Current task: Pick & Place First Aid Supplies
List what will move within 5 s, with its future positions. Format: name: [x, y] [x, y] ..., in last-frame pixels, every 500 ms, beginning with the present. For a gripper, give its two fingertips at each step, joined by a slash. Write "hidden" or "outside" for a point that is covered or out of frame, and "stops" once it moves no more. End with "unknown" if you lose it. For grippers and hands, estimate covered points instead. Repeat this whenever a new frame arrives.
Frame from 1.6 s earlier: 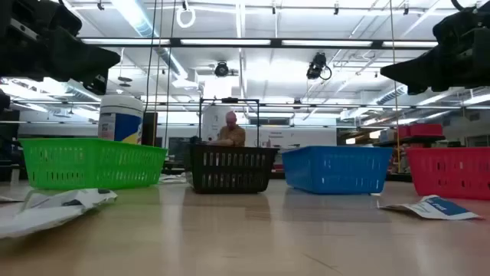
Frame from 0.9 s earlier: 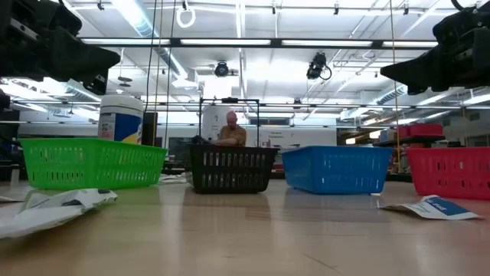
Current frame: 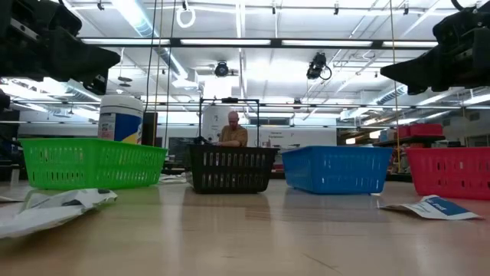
robot's right gripper: [382, 71]/[382, 71] [382, 71]/[382, 71] [382, 71]/[382, 71] [382, 71]/[382, 71] [382, 71]/[382, 71] [382, 71]/[382, 71] [382, 71]/[382, 71] [382, 71]/[382, 71] [382, 71]/[382, 71] [384, 43]/[384, 43] outside

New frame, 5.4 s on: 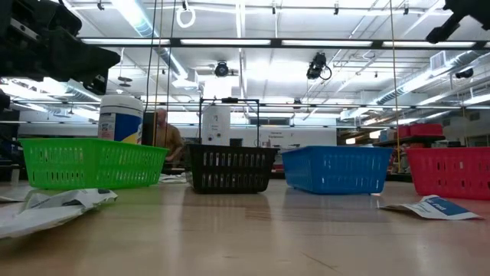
robot's right gripper: outside outside outside outside outside outside outside outside outside [315, 33]/[315, 34] [315, 57]/[317, 58]

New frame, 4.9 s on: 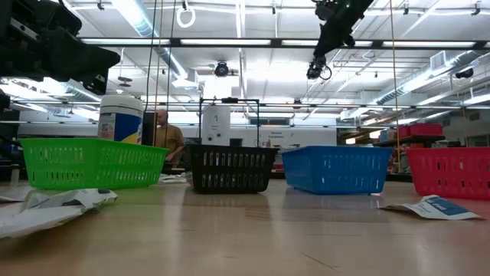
robot's right gripper: [314, 55]/[315, 56] [323, 70]/[325, 72] [330, 102]/[331, 105] [335, 125]/[334, 127] [339, 148]/[336, 150] [335, 160]/[329, 160] [324, 161]/[320, 161] [329, 172]/[324, 171] [333, 179]/[329, 177] stops

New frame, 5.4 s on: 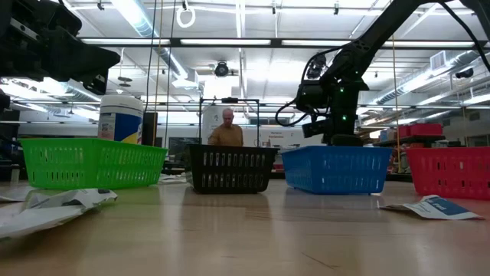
small white first aid packet: hidden hidden [353, 125] [365, 113] [396, 116] [449, 136] [457, 170] [456, 185] stops
robot's right gripper: [333, 178]/[333, 178] [336, 167]/[336, 167] [344, 135]/[344, 135] [360, 105]/[360, 105] [388, 110]/[388, 110] [448, 136]/[448, 136] [462, 139]/[458, 140] [403, 120]/[396, 122] [372, 115]/[364, 116] [368, 137]/[360, 136] [358, 157]/[350, 154]

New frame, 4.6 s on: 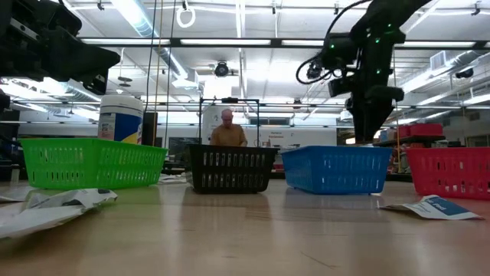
robot's right gripper: [366, 142]/[357, 141] [358, 160]/[350, 158] [362, 177]/[352, 174] [356, 179]/[347, 176] [359, 180]/[350, 177] [365, 180]/[355, 177] [366, 184]/[355, 181] [366, 185]/[357, 183] [364, 185]/[360, 184] [361, 174]/[357, 172] [360, 147]/[356, 146]

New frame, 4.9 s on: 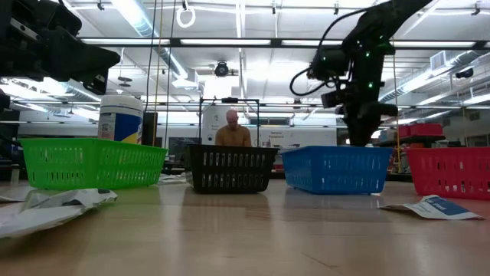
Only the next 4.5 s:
small white first aid packet: hidden [366, 130] [396, 115] [420, 110] [443, 111] [458, 149] [466, 188] stops
robot's right gripper: [357, 151]/[353, 150] [372, 131]/[367, 131] [405, 117]/[395, 120] [438, 109]/[424, 114] [454, 109]/[439, 114] [461, 109]/[437, 117] [444, 113]/[422, 121] [388, 125]/[381, 126] [365, 116]/[359, 117] [348, 117]/[334, 117]

